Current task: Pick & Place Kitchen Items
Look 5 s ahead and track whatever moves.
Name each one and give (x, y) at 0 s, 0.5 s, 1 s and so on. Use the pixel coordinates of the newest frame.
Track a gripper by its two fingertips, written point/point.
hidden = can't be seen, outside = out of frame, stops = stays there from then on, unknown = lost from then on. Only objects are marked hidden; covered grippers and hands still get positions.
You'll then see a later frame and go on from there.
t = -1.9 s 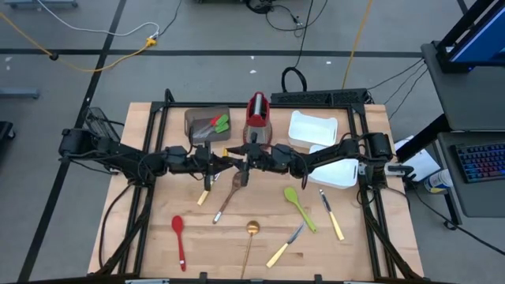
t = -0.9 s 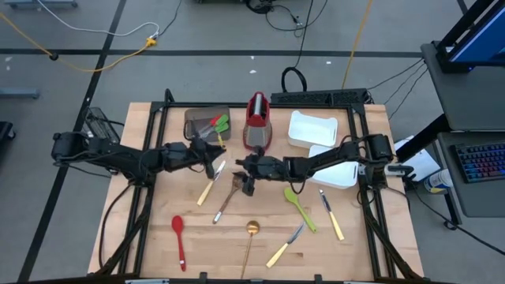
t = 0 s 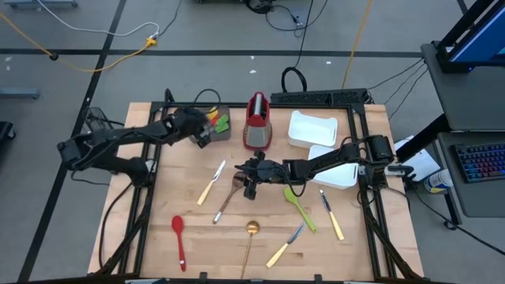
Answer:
cream-handled knife: (211, 183) (211, 183) (211, 183) (211, 183) (211, 183) (211, 183) (211, 183) (211, 183) (212, 183) (216, 181) (223, 179)
robot's left gripper: (203, 122)/(204, 123) (201, 124)/(202, 126) (202, 121)/(205, 126) (203, 122)/(207, 126) (216, 127)/(219, 131) (219, 153)/(221, 158) (211, 172)/(214, 176) (206, 175)/(209, 179) (208, 185)/(210, 190) (207, 184)/(208, 189) (212, 182)/(213, 183)
robot's right gripper: (234, 176)/(237, 168) (234, 176)/(237, 168) (234, 176)/(237, 168) (234, 177)/(237, 168) (237, 170)/(241, 162) (251, 174)/(254, 167) (255, 175)/(258, 168) stops

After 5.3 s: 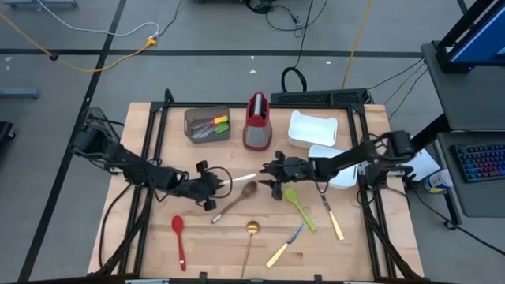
cream-handled knife: (231, 181) (254, 172) (290, 161) (304, 132) (305, 126) (304, 127) (304, 127) (307, 127) stops
robot's left gripper: (224, 183)/(224, 185) (244, 171)/(244, 173) (279, 154)/(279, 156) (296, 130)/(295, 132) (296, 122)/(296, 124) (300, 128)/(299, 131) (298, 124)/(296, 129) (302, 119)/(300, 126) (291, 112)/(291, 121) (251, 121)/(252, 130) (235, 162)/(236, 170)
robot's right gripper: (258, 181)/(259, 173) (286, 180)/(287, 171) (297, 185)/(297, 176) (298, 192)/(297, 183) (298, 192)/(297, 183) (298, 192)/(297, 183) (298, 192)/(297, 183) (298, 192)/(297, 183) (298, 192)/(297, 183) (295, 192)/(294, 182) (297, 205)/(293, 195)

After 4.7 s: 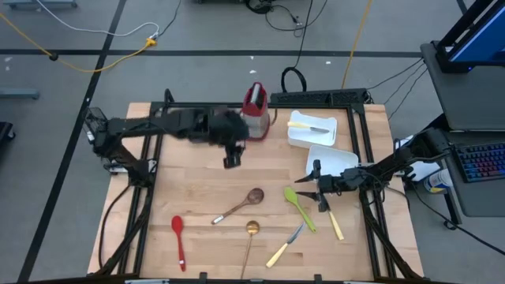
cream-handled knife: (286, 245) (286, 245) (286, 245) (286, 245) (284, 242) (281, 237) (281, 221) (286, 189) (290, 157) (302, 137) (307, 133)
robot's left gripper: (245, 138)/(246, 147) (224, 165)/(226, 174) (219, 172)/(221, 181) (222, 174)/(224, 183) (222, 174)/(224, 182) (222, 174)/(224, 182) (222, 174)/(224, 182) (222, 174)/(224, 182) (223, 171)/(225, 180) (223, 168)/(226, 177) (224, 164)/(226, 172)
robot's right gripper: (295, 193)/(294, 184) (288, 211)/(284, 201) (279, 241)/(272, 233) (282, 253)/(275, 246) (279, 256)/(273, 250) (273, 251)/(271, 248) (266, 236)/(264, 233) (268, 196)/(267, 192) (276, 157)/(277, 153) (288, 136)/(288, 132) (293, 130)/(294, 126)

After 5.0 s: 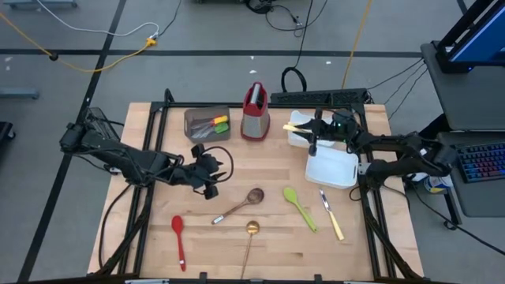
robot's right gripper: (293, 130)/(294, 126) (292, 124)/(293, 121) (291, 124)/(292, 120) (291, 124)/(293, 118) (288, 126)/(289, 120) (286, 161)/(285, 152) (261, 204)/(259, 195) (283, 229)/(286, 225) (326, 232)/(333, 230) (334, 225)/(340, 223) (337, 220)/(339, 218)

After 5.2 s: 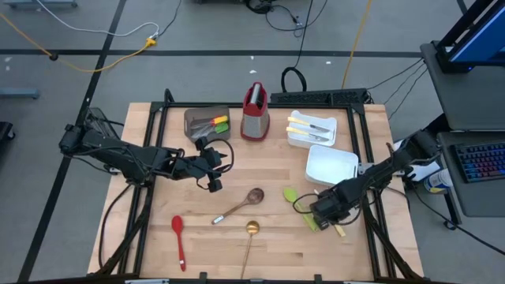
cream-handled knife: (330, 213) (307, 189) (294, 182) (285, 178) (284, 176) (282, 178) (282, 179) (282, 179) (282, 179) (282, 177) (277, 181)
robot's left gripper: (228, 155)/(231, 164) (228, 155)/(231, 164) (228, 155)/(231, 164) (228, 156)/(231, 164) (238, 163)/(240, 172) (248, 168)/(251, 177) (260, 178)/(262, 187) (264, 180)/(266, 188) (270, 183)/(270, 192) stops
robot's right gripper: (333, 218)/(335, 217) (312, 201)/(313, 199) (292, 193)/(293, 191) (282, 184)/(282, 181) (279, 182)/(279, 178) (273, 185)/(273, 182) (272, 185)/(272, 182) (272, 185)/(272, 182) (272, 185)/(272, 182) (273, 184)/(273, 181) (269, 189)/(269, 185)

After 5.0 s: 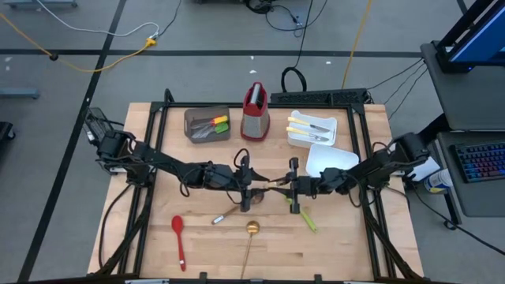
cream-handled knife: (277, 181) (276, 178) (275, 175) (278, 169) (285, 160) (290, 151) (294, 142) (298, 133) (290, 144) (282, 156) (280, 163)
robot's left gripper: (269, 179)/(270, 188) (269, 183)/(269, 187) (268, 181)/(268, 184) (267, 176)/(267, 180) (271, 164)/(271, 168) (275, 138)/(275, 142) (293, 124)/(292, 128) (281, 125)/(281, 129) (268, 137)/(268, 141) (251, 155)/(252, 159) (252, 163)/(253, 167)
robot's right gripper: (269, 189)/(269, 185) (267, 186)/(268, 182) (266, 189)/(267, 182) (271, 188)/(272, 180) (286, 188)/(286, 180) (300, 183)/(301, 176) (301, 181)/(301, 174) (300, 176)/(301, 169) (286, 175)/(287, 167) (266, 174)/(267, 168) (264, 173)/(266, 167)

